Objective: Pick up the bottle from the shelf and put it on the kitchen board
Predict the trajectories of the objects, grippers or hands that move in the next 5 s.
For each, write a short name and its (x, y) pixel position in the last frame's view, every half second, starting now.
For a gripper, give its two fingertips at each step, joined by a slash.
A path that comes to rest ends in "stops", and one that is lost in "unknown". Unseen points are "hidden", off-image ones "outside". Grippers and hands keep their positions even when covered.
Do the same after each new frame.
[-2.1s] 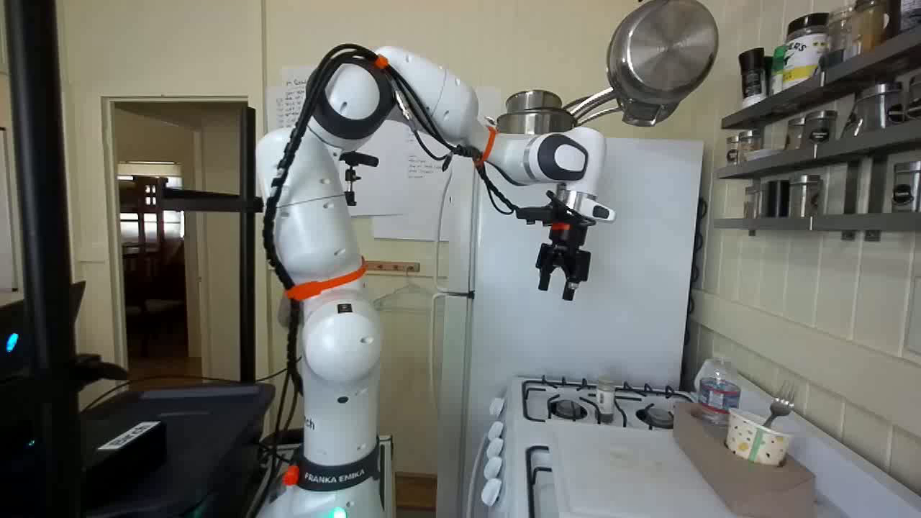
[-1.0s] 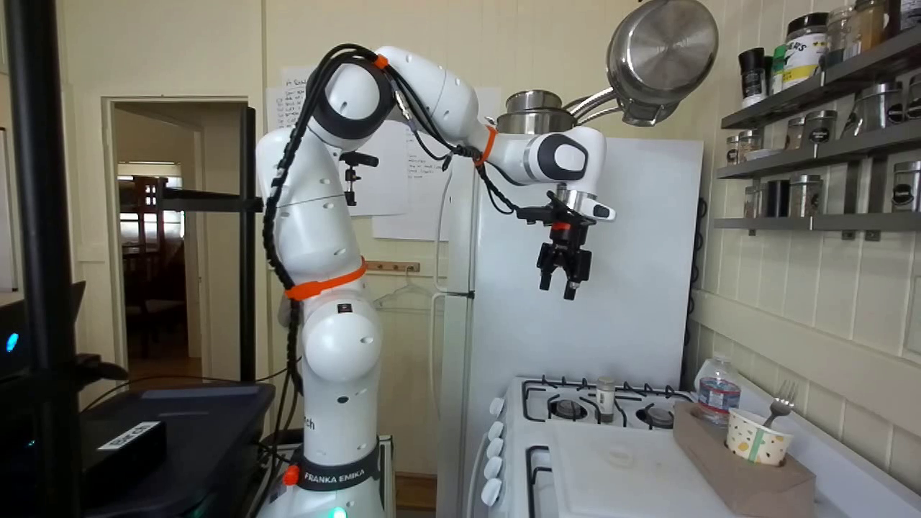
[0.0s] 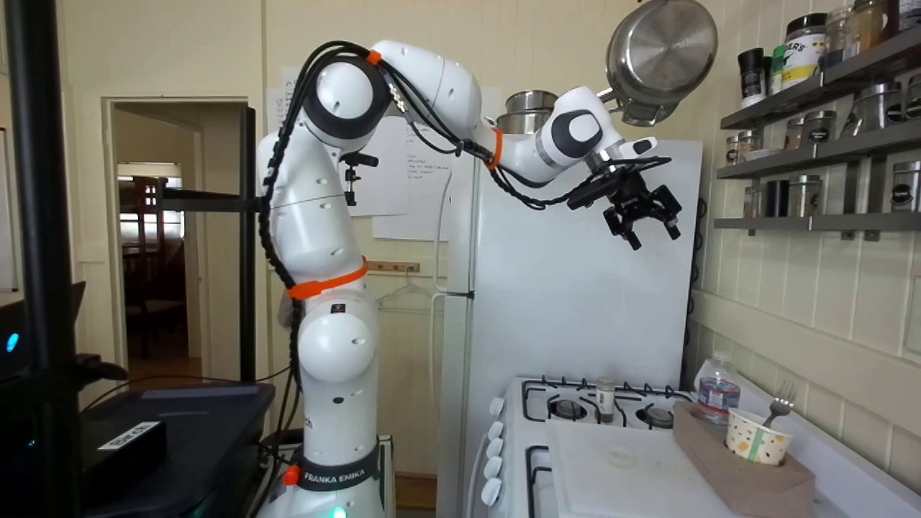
gripper: (677, 238)/(640, 249) (679, 231)/(643, 244) (720, 165)/(687, 184) (743, 161)/(713, 175) (772, 158)/(749, 166) (749, 190)/(728, 194) (755, 193)/(733, 200) (792, 179)/(769, 198) (801, 180)/(778, 196) (817, 188)/(791, 198) (812, 186)/(785, 193)

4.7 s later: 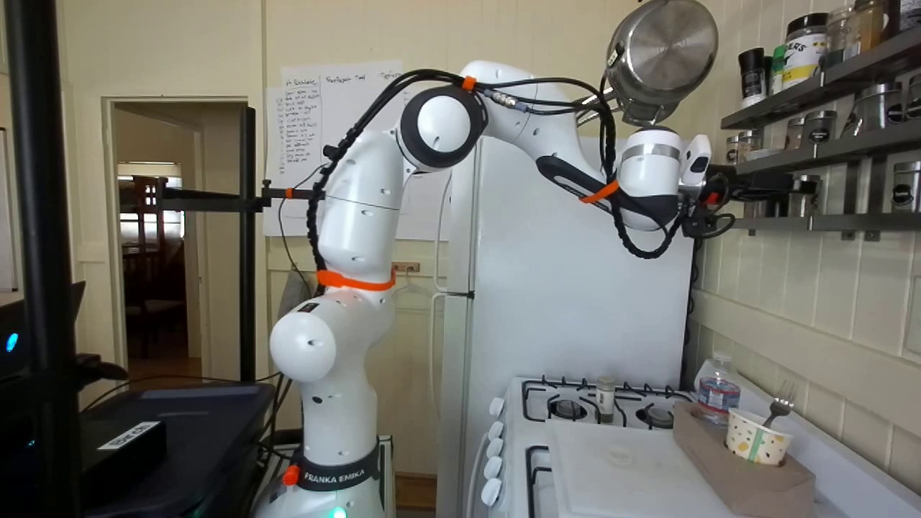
gripper: (814, 187)/(787, 196) (815, 190)/(788, 196) (816, 200)/(788, 204) (823, 201)/(795, 204) (818, 202)/(801, 203) (815, 188)/(798, 192) (816, 181)/(799, 187) (829, 176)/(814, 184) (816, 168)/(803, 181) (812, 168)/(801, 184) (819, 169)/(809, 186)

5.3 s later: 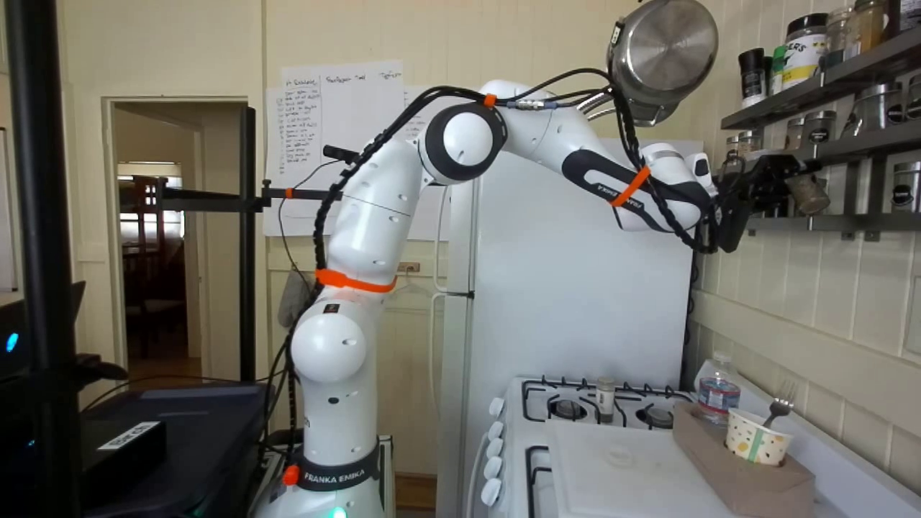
glass spice bottle with black label: (803, 187) (793, 189) (783, 190) (768, 196) (728, 221) (689, 245) (675, 281) (668, 318) (660, 347) (650, 372) (645, 376)
gripper: (817, 165)/(807, 183) (810, 164)/(803, 185) (800, 174)/(793, 194) (786, 169)/(780, 189) (763, 187)/(756, 201) (709, 226)/(703, 232) (689, 296)/(691, 300) (689, 317)/(694, 320) (666, 351)/(680, 358) (659, 370)/(672, 377) (657, 367)/(668, 366)

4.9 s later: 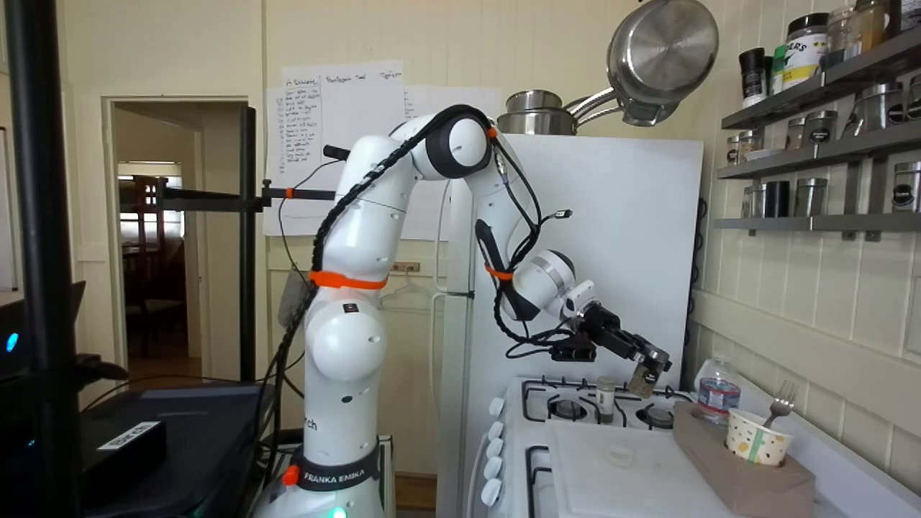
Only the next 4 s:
glass spice bottle with black label: (646, 374) (641, 385) (645, 400) (649, 407) (652, 413) (652, 417) stops
gripper: (659, 365)/(670, 365) (654, 380)/(662, 376) (656, 394)/(666, 391) (660, 409)/(671, 406) (662, 406)/(673, 404) (662, 412)/(673, 410) (658, 414)/(674, 411) (653, 406)/(675, 402) (641, 374)/(663, 371)

